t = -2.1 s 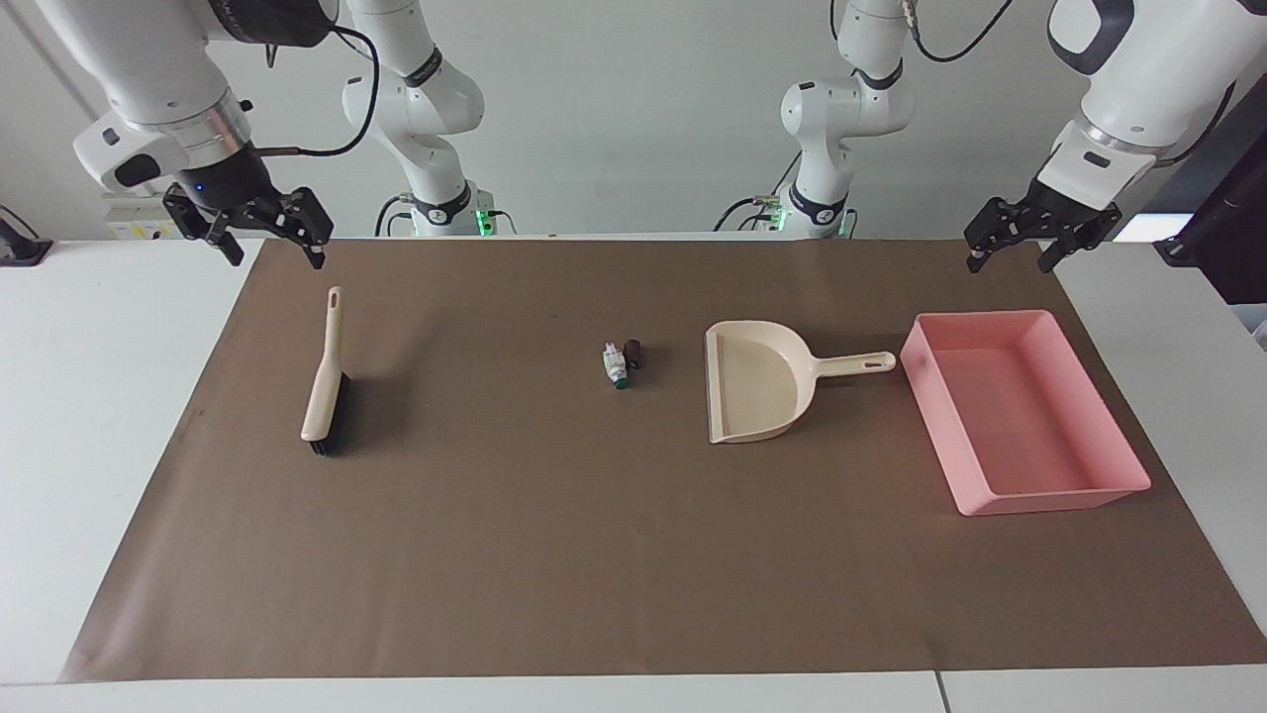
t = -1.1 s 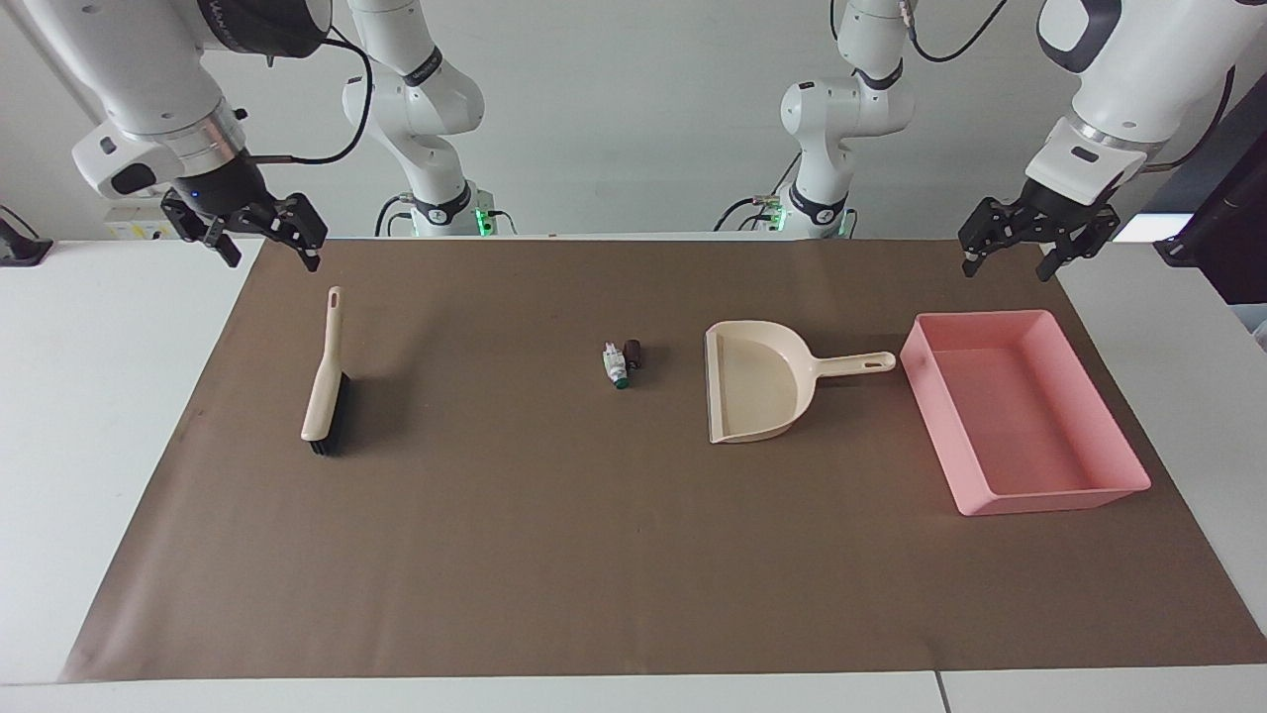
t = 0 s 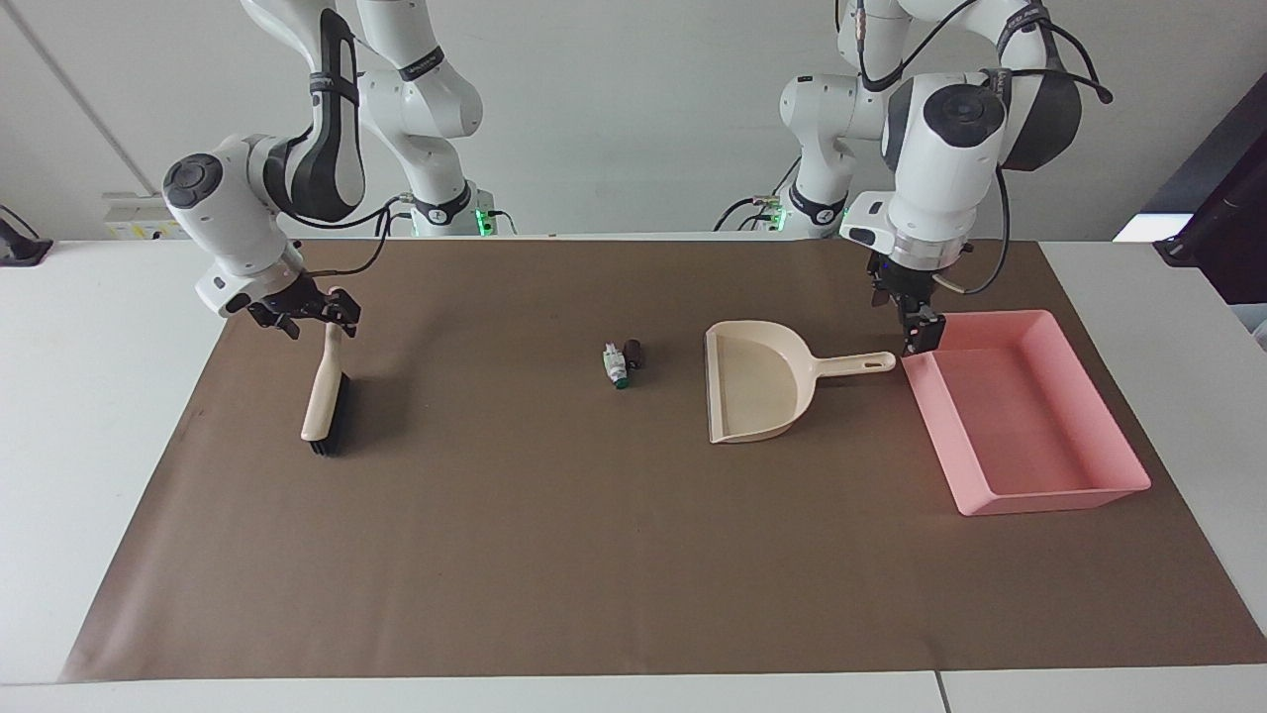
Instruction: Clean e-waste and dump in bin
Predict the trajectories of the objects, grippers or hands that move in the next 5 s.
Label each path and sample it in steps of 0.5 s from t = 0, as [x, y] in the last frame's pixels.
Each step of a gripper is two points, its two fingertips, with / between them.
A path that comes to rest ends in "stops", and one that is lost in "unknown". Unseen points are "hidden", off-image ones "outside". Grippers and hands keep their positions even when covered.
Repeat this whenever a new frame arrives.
beige hand brush: [327, 384] [327, 384] [325, 386] [321, 376] [399, 349] [488, 320] [554, 321] [577, 326] [624, 322] [655, 309] [653, 313]
beige dustpan: [768, 378] [768, 378] [768, 378] [770, 388] [773, 385] [746, 358] [721, 358] stops
grey and green switch: [616, 366] [616, 366] [616, 366] [616, 366] [616, 366] [616, 366] [616, 366] [616, 366] [646, 360] [684, 353] [699, 359]
black capacitor: [633, 353] [633, 353] [633, 353] [633, 353] [633, 353] [633, 353] [633, 353] [633, 353] [662, 350] [709, 341] [730, 347]
robot's left gripper: [880, 307]/[906, 353] [841, 335]/[859, 378] [827, 349]/[843, 389] [829, 363]/[839, 383] [835, 364]/[843, 379] [813, 335]/[818, 351] [782, 334]/[787, 349] [779, 333]/[783, 348] [779, 331]/[783, 346] [779, 332]/[783, 347] [781, 352]/[784, 367]
robot's right gripper: [298, 336]/[350, 334] [309, 336]/[358, 335] [330, 340]/[346, 340] [328, 328]/[343, 329] [404, 297]/[419, 300] [498, 266]/[512, 270] [555, 273]/[568, 275] [569, 279]/[583, 279] [609, 275]/[621, 273] [641, 264]/[653, 259] [652, 263]/[664, 258]

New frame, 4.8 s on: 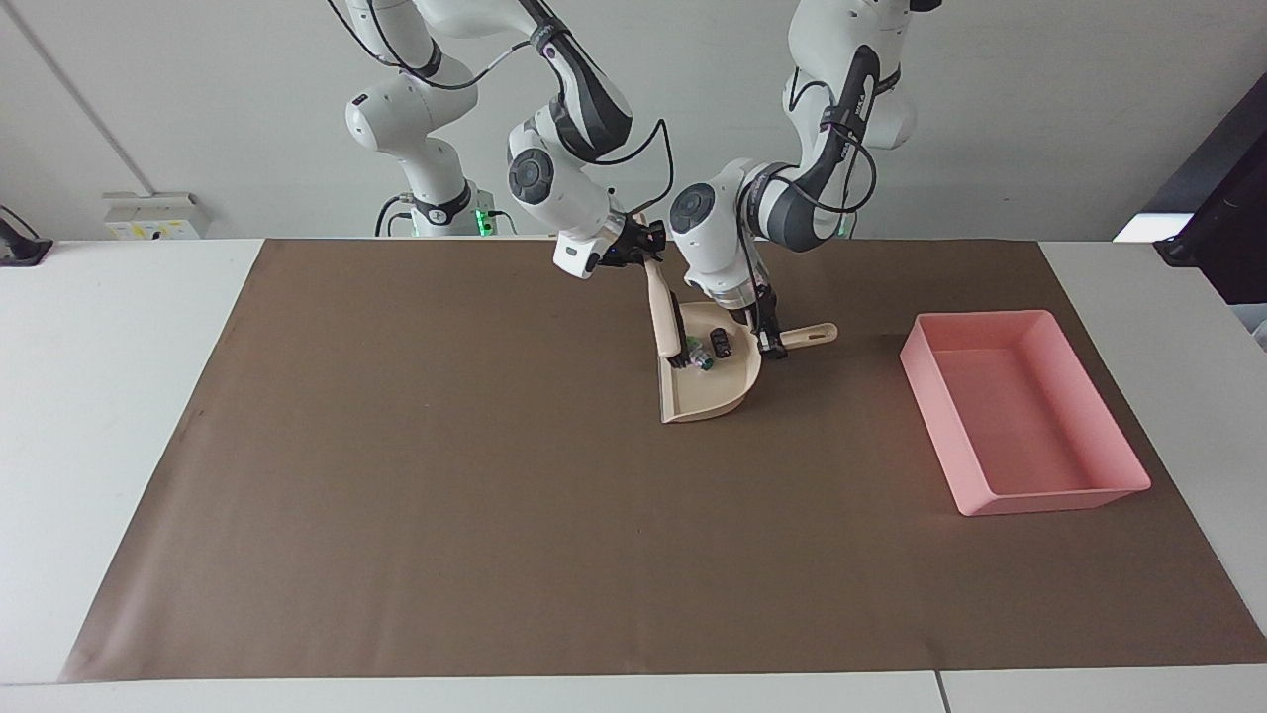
beige hand brush: [663, 309] [637, 318] [483, 337] [348, 360] [330, 372] [336, 377] stops
beige dustpan: [717, 356] [726, 370] [752, 376] [776, 374] [842, 372] [950, 346] [1056, 337] [1115, 347] [1133, 356] [1146, 362] [1086, 330]
grey and green switch: [699, 356] [699, 362] [722, 368] [746, 364] [809, 364] [913, 337] [1017, 327] [1074, 337] [1022, 386] [962, 424] [962, 424]
black capacitor: [721, 343] [743, 354] [761, 358] [772, 362] [832, 361] [950, 330] [1057, 317] [1109, 329] [1062, 369] [1010, 412] [1021, 418]
robot's left gripper: [778, 343]/[782, 357] [790, 360]/[793, 375] [813, 359]/[818, 374] [843, 357]/[848, 373] [913, 357]/[920, 374] [1009, 333]/[1019, 350] [1130, 309]/[1145, 326] [1203, 315]/[1216, 333] [1221, 322]/[1232, 341] [1245, 315]/[1257, 336] [1185, 285]/[1194, 306]
robot's right gripper: [648, 263]/[660, 258] [628, 271]/[642, 267] [480, 285]/[495, 283] [353, 309]/[368, 309] [331, 324]/[346, 323] [339, 330]/[354, 329] [339, 333]/[354, 332] [329, 334]/[363, 332] [332, 348]/[390, 346] [270, 307]/[341, 310] [230, 222]/[304, 233]

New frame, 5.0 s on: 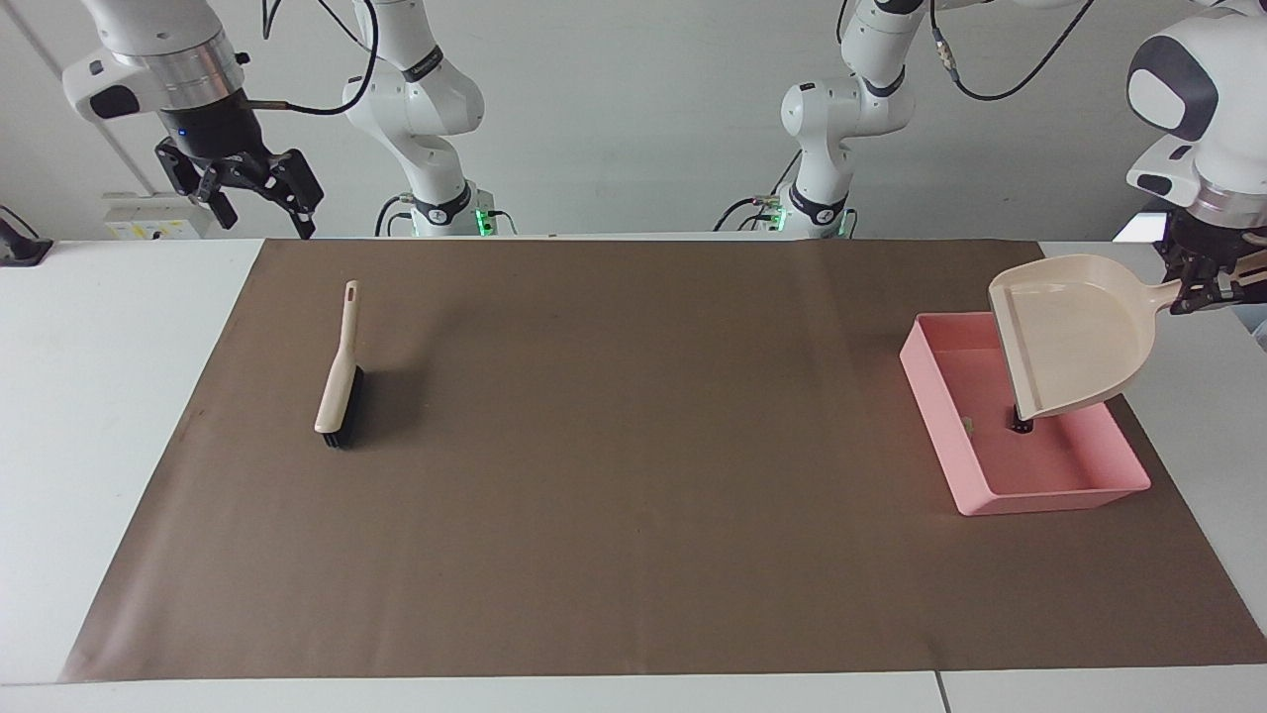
beige dustpan: [1083, 329] [931, 339] [828, 359] [785, 373] [764, 376] stops
robot's left gripper: [1177, 286]/[1186, 306] [1013, 309]/[1018, 328] [884, 334]/[887, 351] [845, 350]/[848, 367] [826, 360]/[830, 376] [825, 365]/[828, 380] [845, 343]/[860, 378] [889, 321]/[936, 354] [949, 312]/[1013, 322] [1018, 256]/[1087, 261] [1016, 249]/[1083, 251]
robot's right gripper: [232, 223]/[305, 234] [255, 237]/[327, 245] [251, 233]/[323, 240] stops

